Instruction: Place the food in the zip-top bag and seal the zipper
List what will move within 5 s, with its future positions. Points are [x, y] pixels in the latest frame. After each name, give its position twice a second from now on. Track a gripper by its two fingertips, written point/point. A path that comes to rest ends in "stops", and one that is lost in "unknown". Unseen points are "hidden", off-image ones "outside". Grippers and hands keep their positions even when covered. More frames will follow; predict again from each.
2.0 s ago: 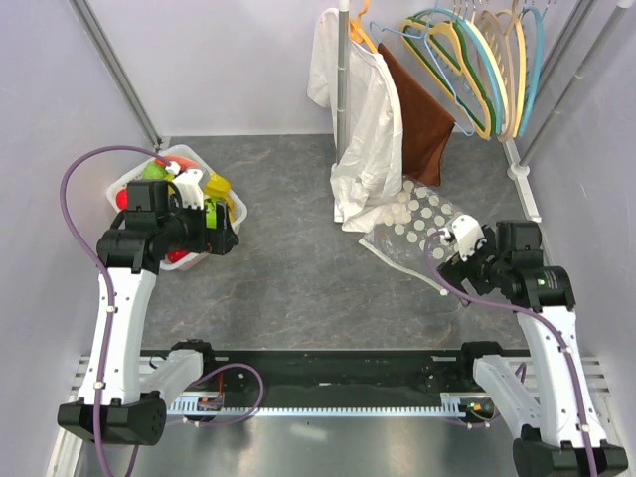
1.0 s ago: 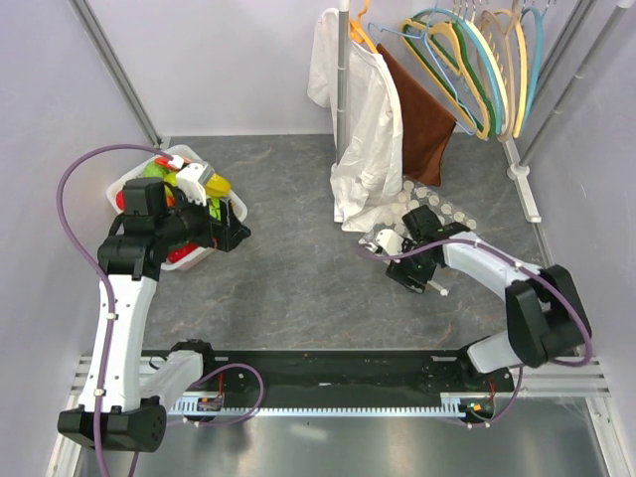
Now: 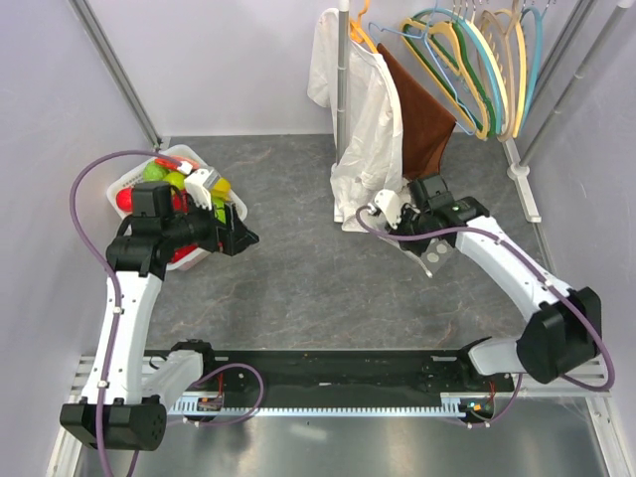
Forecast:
clear polka-dot zip-top bag: [413, 234] [389, 241] [375, 252] [370, 252] [367, 252] [367, 251] [367, 250] [364, 255] [363, 260] [361, 259] [357, 256]
robot's left gripper: [232, 229]/[257, 237] [285, 247]/[297, 250] [326, 261]/[337, 260] [330, 251]/[339, 249] [330, 249]/[338, 247] [334, 249]/[335, 249] [334, 249]/[334, 249] [326, 259]/[326, 259] [331, 250]/[331, 250] [333, 249]/[333, 249] [328, 254]/[328, 254]
robot's right gripper: [403, 248]/[403, 248] [373, 236]/[373, 236] [367, 262]/[367, 262] [366, 262]/[366, 262] [362, 261]/[362, 261] [360, 260]/[360, 260] [360, 260]/[360, 260] [358, 257]/[376, 234] [337, 262]/[351, 238] [337, 263]/[345, 249] [349, 254]/[349, 254]

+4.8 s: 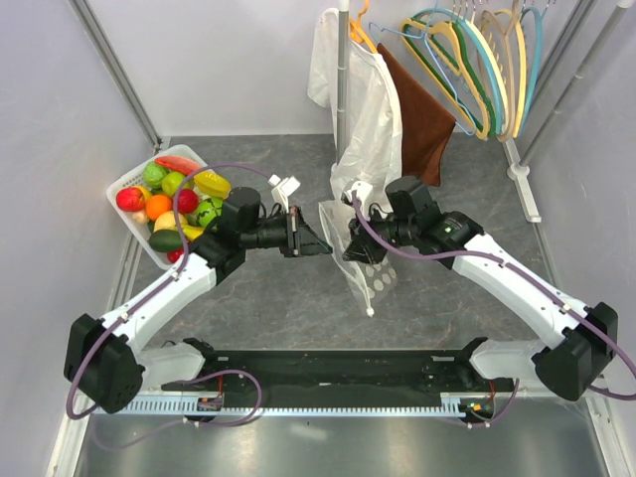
yellow star fruit: [212, 184] [212, 184] [212, 184] [212, 184] [212, 184] [212, 184] [212, 184] [212, 184] [212, 184] [208, 167] [234, 178]
robot's left gripper: [332, 250]/[332, 250] [317, 259]/[317, 259] [317, 237]/[317, 237] [245, 210]/[268, 208] [171, 175]/[197, 175] [180, 143]/[203, 165] [208, 162]/[210, 192] [211, 170]/[209, 197] [214, 170]/[210, 197] [212, 177]/[210, 192] [219, 144]/[222, 161]
robot's right gripper: [344, 256]/[345, 254] [364, 242]/[364, 242] [379, 242]/[379, 242] [364, 242]/[364, 242] [361, 239]/[361, 239] [358, 240]/[358, 240] [357, 242]/[357, 242] stops

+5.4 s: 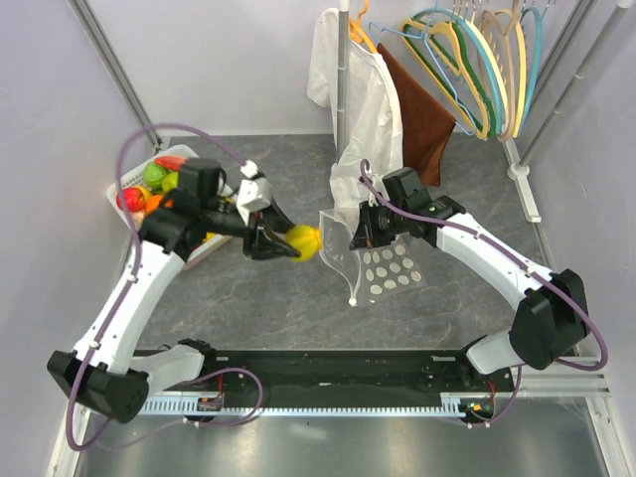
clear polka-dot zip-top bag: [370, 258] [354, 254] [344, 256] [346, 263] stops
yellow star fruit: [302, 242] [332, 231] [326, 238] [328, 249] [367, 280] stops
dark green avocado: hidden [168, 241] [168, 241] [168, 241] [168, 241] [168, 241] [168, 241] [166, 235] [212, 234] [323, 252] [337, 250]
robot's left gripper: [302, 234]/[300, 251] [333, 223]/[335, 228] [322, 236]/[329, 235] [309, 237]/[330, 236] [214, 181]/[240, 205] [159, 207]/[172, 235] [167, 221]/[170, 249] [173, 232]/[174, 249] [216, 190]/[220, 214] [346, 245]/[348, 266] [338, 228]/[348, 243]
robot's right gripper: [352, 247]/[352, 247] [342, 238]/[342, 238] [340, 238]/[340, 238] [335, 236]/[335, 236] [340, 238]/[340, 238] [343, 239]/[343, 239] stops

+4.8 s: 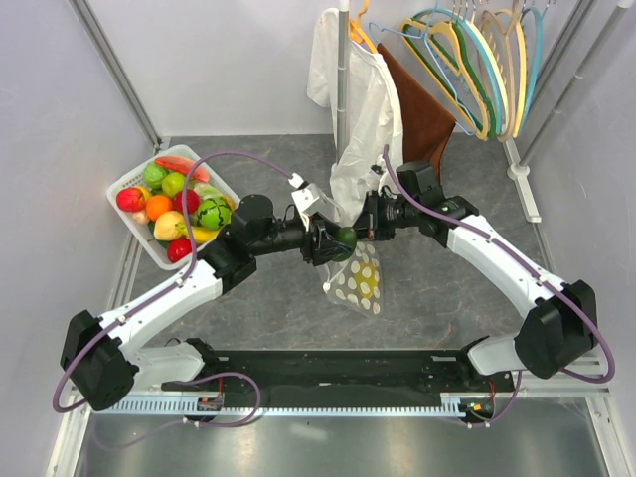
dark green avocado: [340, 243] [332, 265] [349, 279] [353, 282] stops
dark red pomegranate: [186, 202] [186, 202] [186, 202] [186, 202] [186, 202] [187, 202] [190, 202] [193, 176] [322, 223] [333, 244] [336, 272]
robot's left gripper: [343, 231]/[351, 247] [318, 223]/[338, 246] [203, 133]/[231, 157] [168, 152]/[184, 175] [178, 183]/[191, 204] [181, 190]/[191, 213] [186, 200]/[194, 216] [179, 166]/[190, 185] [322, 216]/[320, 242] [327, 234]/[329, 257] [288, 195]/[300, 228]

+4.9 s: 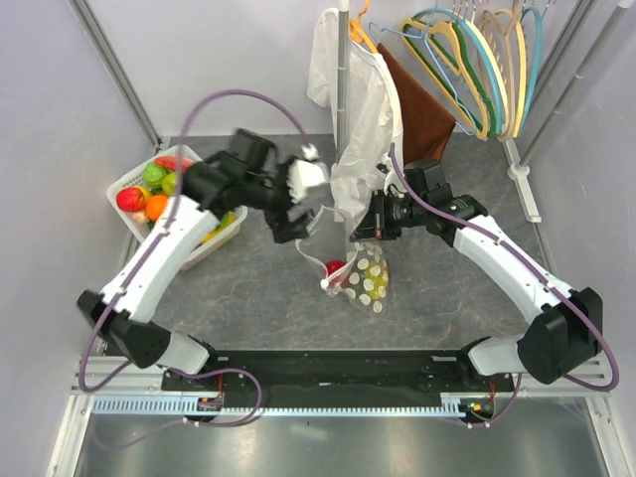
small striped green watermelon: hidden [213, 214] [213, 214] [215, 215] [216, 216] [225, 181] [322, 224] [328, 249] [339, 247] [359, 251] [366, 252]
robot's left gripper: [298, 200]/[307, 234] [199, 191]/[223, 205] [195, 205]/[222, 214] [203, 209]/[228, 215] [204, 210]/[227, 215] [211, 171]/[235, 181] [318, 211]/[330, 235] [321, 212]/[338, 237] [181, 162]/[212, 174] [137, 187]/[165, 192] [106, 180]/[138, 186]

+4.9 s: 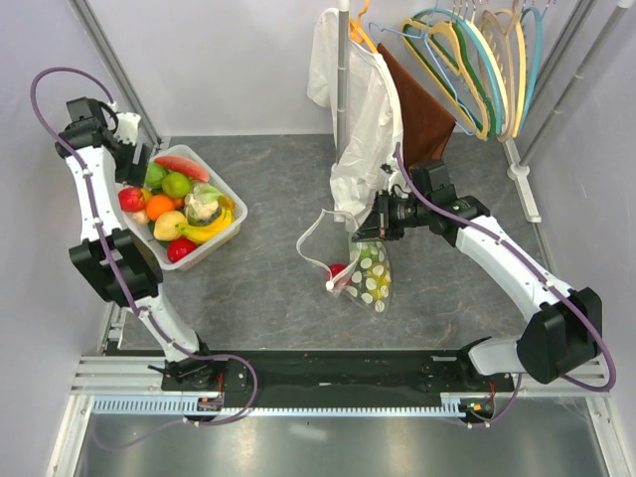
red apple: [130, 199] [130, 199] [130, 199] [130, 199] [188, 164] [301, 197] [346, 239] [349, 249] stops
robot's left gripper: [107, 178]/[140, 185] [109, 183]/[140, 190] [115, 190]/[145, 197] [120, 197]/[146, 202] [135, 166]/[159, 173] [310, 186]/[323, 205] [342, 221]/[358, 241] [214, 155]/[239, 163] [160, 168]/[183, 168] [144, 158]/[170, 155] [163, 177]/[185, 178]
robot's right gripper: [354, 238]/[354, 238] [355, 237]/[355, 237] [355, 236]/[355, 236] [357, 235]/[357, 235] [358, 235]/[358, 235] [363, 235]/[363, 235] stops

